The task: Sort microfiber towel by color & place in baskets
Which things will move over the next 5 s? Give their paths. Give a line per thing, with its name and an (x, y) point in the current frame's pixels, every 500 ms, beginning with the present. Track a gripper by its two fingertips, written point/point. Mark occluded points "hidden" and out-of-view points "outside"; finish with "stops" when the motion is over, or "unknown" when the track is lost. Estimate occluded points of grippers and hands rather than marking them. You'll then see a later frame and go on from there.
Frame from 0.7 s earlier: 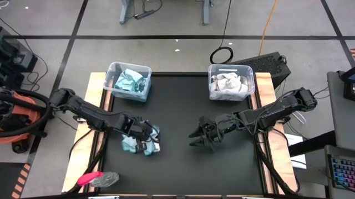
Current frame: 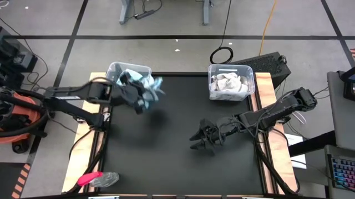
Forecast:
light blue microfiber towel: (146, 91) (137, 74) (132, 79) (131, 82) stops
robot's left gripper: (147, 90)/(148, 91) (136, 66)/(137, 66) (132, 72)/(133, 73) (127, 81)/(128, 82) (132, 87)/(132, 88) (132, 84)/(135, 85) (132, 76)/(136, 78) (131, 74)/(135, 78) (128, 78)/(130, 83) (134, 91)/(136, 95) (140, 97)/(141, 101)
robot's right gripper: (191, 147)/(190, 140) (191, 149)/(190, 142) (191, 149)/(191, 142) (191, 149)/(191, 141) (191, 148)/(191, 141) (191, 149)/(191, 141) (191, 146)/(190, 138) (199, 126)/(198, 118) (213, 110)/(214, 102) (220, 108)/(221, 100) (219, 110)/(221, 106)

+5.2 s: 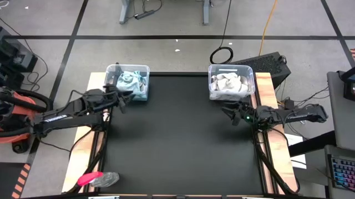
robot's left gripper: (134, 92)/(137, 95) (129, 97)/(131, 100) (132, 100)/(134, 102) stops
robot's right gripper: (221, 108)/(222, 104) (227, 100)/(229, 98) stops

